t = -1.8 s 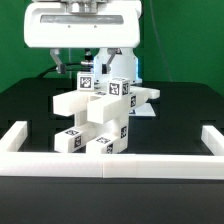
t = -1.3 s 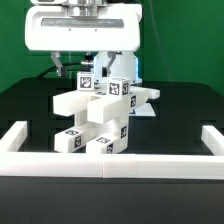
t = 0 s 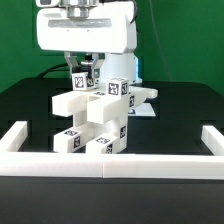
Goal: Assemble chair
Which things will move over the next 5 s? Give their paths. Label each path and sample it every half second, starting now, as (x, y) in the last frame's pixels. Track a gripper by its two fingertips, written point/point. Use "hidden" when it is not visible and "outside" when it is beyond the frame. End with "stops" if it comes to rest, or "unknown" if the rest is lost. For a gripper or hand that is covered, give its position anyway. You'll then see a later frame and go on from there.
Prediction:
white chair assembly: (102, 114) (100, 114) (98, 115) (99, 115) (99, 115) (99, 115) (99, 115) (98, 115) (98, 115) (97, 115) (95, 116)
gripper: (77, 76)/(90, 78) (81, 77)/(87, 78) (84, 77)/(84, 79) (84, 78)/(86, 81) (79, 78)/(93, 82) (72, 78)/(99, 81) (66, 78)/(100, 80) (64, 79)/(97, 80) (72, 79)/(88, 80) (74, 79)/(88, 80) (77, 78)/(86, 80)

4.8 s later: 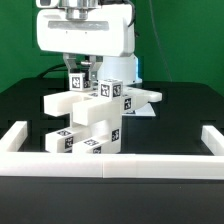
white chair assembly: (97, 115) (93, 117) stops
gripper: (76, 78)/(87, 80) (79, 79)/(84, 80) (79, 78)/(87, 81) (73, 78)/(95, 82) (68, 78)/(100, 81) (63, 77)/(99, 79) (65, 78)/(94, 78) (72, 78)/(87, 79) (70, 78)/(86, 79) (72, 78)/(85, 79) (75, 78)/(84, 80)

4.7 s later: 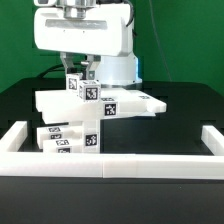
gripper: (73, 78)/(85, 79) (76, 78)/(83, 80) (79, 78)/(83, 80) (74, 77)/(92, 82) (67, 77)/(97, 82) (63, 76)/(99, 79) (60, 76)/(96, 78) (70, 76)/(85, 77) (70, 76)/(86, 77) (71, 76)/(85, 78) (72, 76)/(82, 78)

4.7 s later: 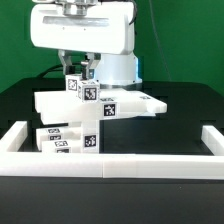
white chair assembly: (90, 118) (84, 118) (78, 119) (76, 119) stops
gripper: (71, 76)/(84, 78) (72, 76)/(80, 78) (69, 76)/(84, 79) (62, 76)/(91, 80) (58, 75)/(94, 78) (57, 75)/(93, 77) (56, 74)/(88, 75) (51, 75)/(84, 76) (55, 78)/(88, 79) (64, 78)/(78, 79) (64, 78)/(79, 79)

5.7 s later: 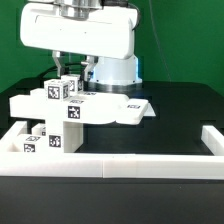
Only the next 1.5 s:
white cube nut with tags: (72, 84) (77, 84) (79, 84) (78, 85)
white chair assembly: (71, 118) (71, 118) (73, 118) (75, 121)
gripper: (66, 77)/(80, 80) (73, 77)/(86, 80) (77, 74)/(97, 78) (96, 65)/(123, 67)

